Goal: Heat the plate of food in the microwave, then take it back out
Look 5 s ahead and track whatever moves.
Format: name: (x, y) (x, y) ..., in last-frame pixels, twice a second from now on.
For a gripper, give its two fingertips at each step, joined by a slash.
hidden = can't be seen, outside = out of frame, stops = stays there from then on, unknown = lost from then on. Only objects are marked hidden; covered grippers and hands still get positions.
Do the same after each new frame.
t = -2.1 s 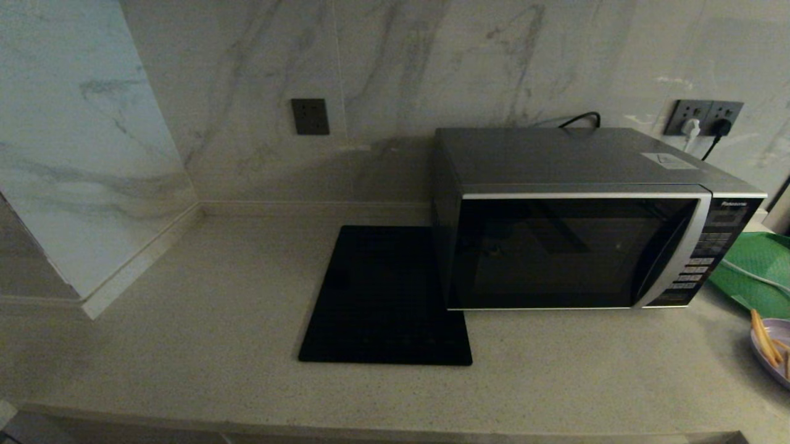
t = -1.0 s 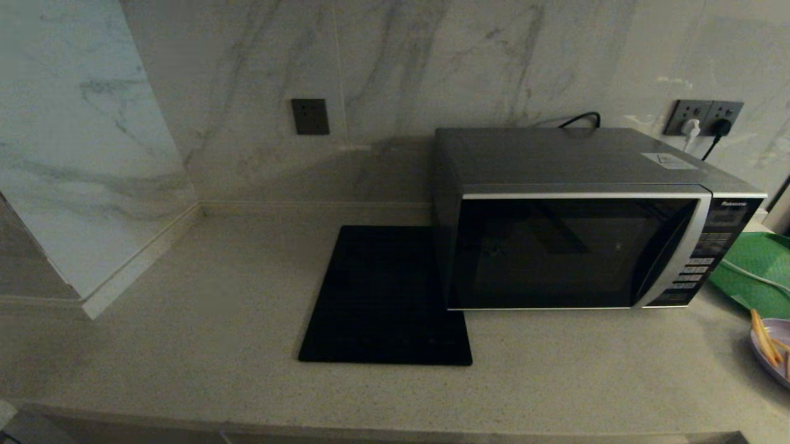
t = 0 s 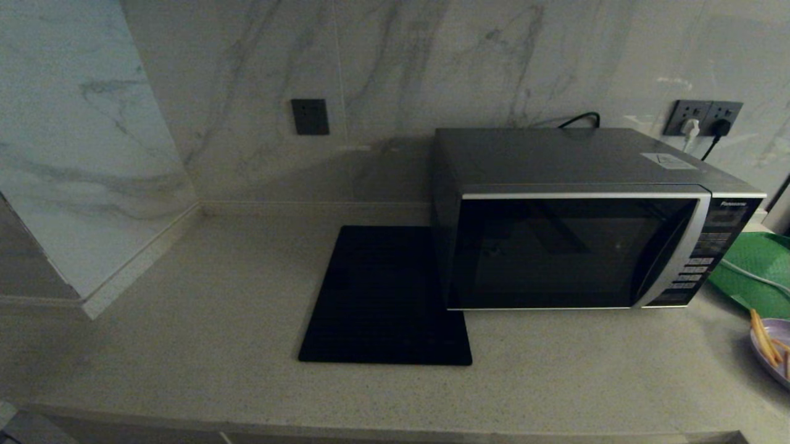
robot's right gripper: outside outside outside (773, 254)/(776, 255) (718, 251)/(777, 259) (681, 267)/(757, 283) (668, 265)/(746, 286) (675, 257)/(753, 281) (667, 269)/(741, 292) (660, 277)/(730, 300) (661, 278)/(730, 301)

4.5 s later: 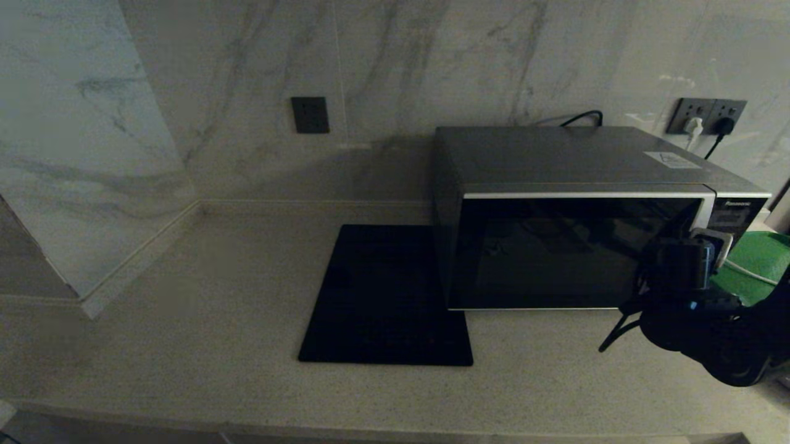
microwave door: (565, 252) (568, 252) (571, 252) (576, 253) (601, 263) (608, 272) (594, 273) (596, 277) stops
robot's right gripper: (660, 277)/(730, 300) (661, 278)/(730, 301) (672, 284)/(713, 298) (681, 287)/(715, 300) (712, 300)/(725, 305) (707, 321)/(720, 327) (683, 327)/(699, 334) (687, 338)/(705, 345) (680, 342)/(721, 360) (685, 342)/(759, 375) (770, 320)/outside

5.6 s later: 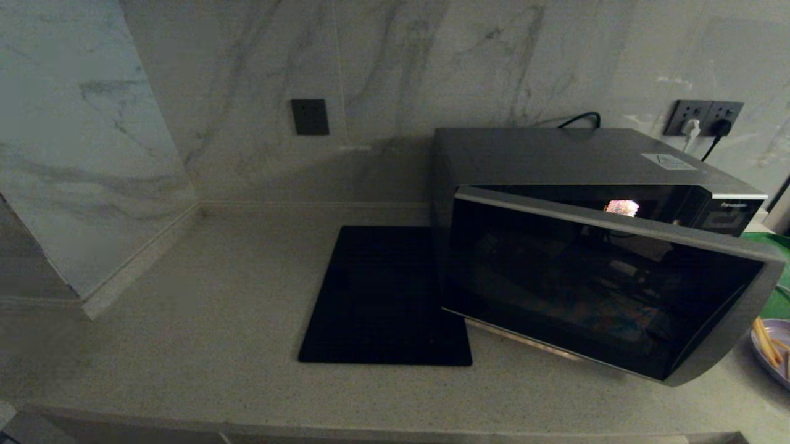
microwave door: (600, 282) (600, 282) (600, 282) (600, 282) (600, 282) (600, 282) (600, 282) (601, 295) (597, 318) (587, 332) (576, 340)
robot's right gripper: outside outside outside outside outside (761, 185)/(763, 186) (733, 220)/(735, 221) (730, 253)/(732, 254) (744, 276)/(746, 277) (733, 327)/(735, 328) (701, 366)/(703, 367)

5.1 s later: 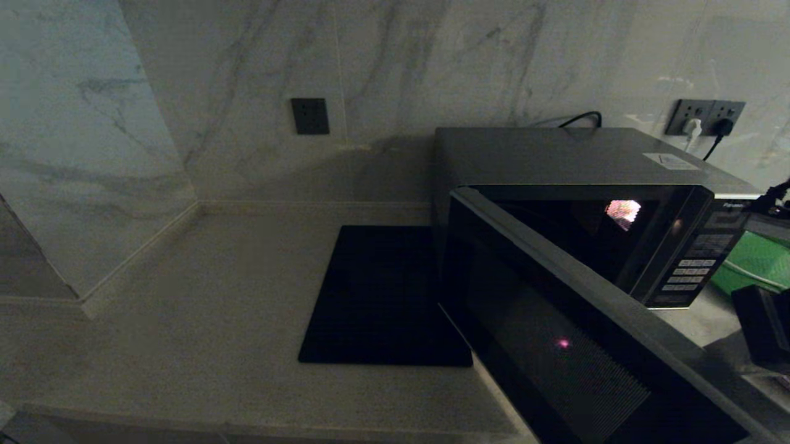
microwave door: (574, 342) (551, 346) (505, 343) (502, 342) (499, 341) stops
robot's right gripper: (699, 369)/(701, 370) (686, 400)/(689, 400) (630, 424)/(632, 424) (608, 414)/(610, 414) (692, 336)/(695, 337) (782, 331)/(785, 332) outside outside outside outside outside

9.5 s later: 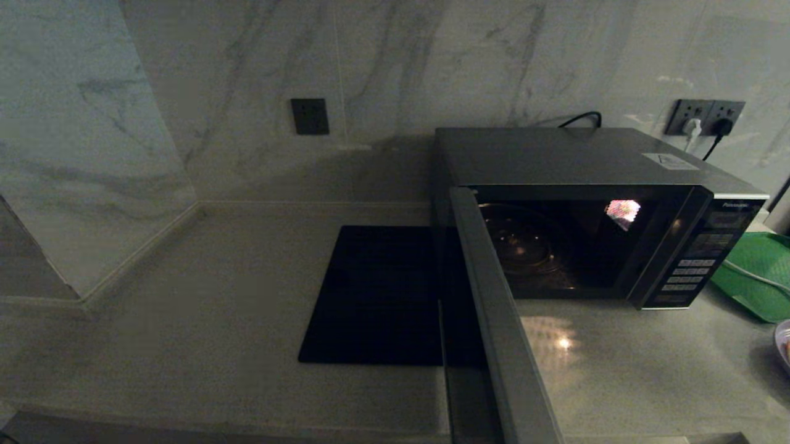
purple plate of fries: (789, 349) (787, 353) (786, 358) (785, 360) (783, 355) (761, 347) (727, 334) (665, 310) (606, 280) (574, 252) (547, 240)
robot's right gripper: outside outside outside outside outside outside outside (745, 350)/(747, 351) (670, 307)/(672, 308) (626, 276)/(627, 277) (590, 261)/(591, 262)

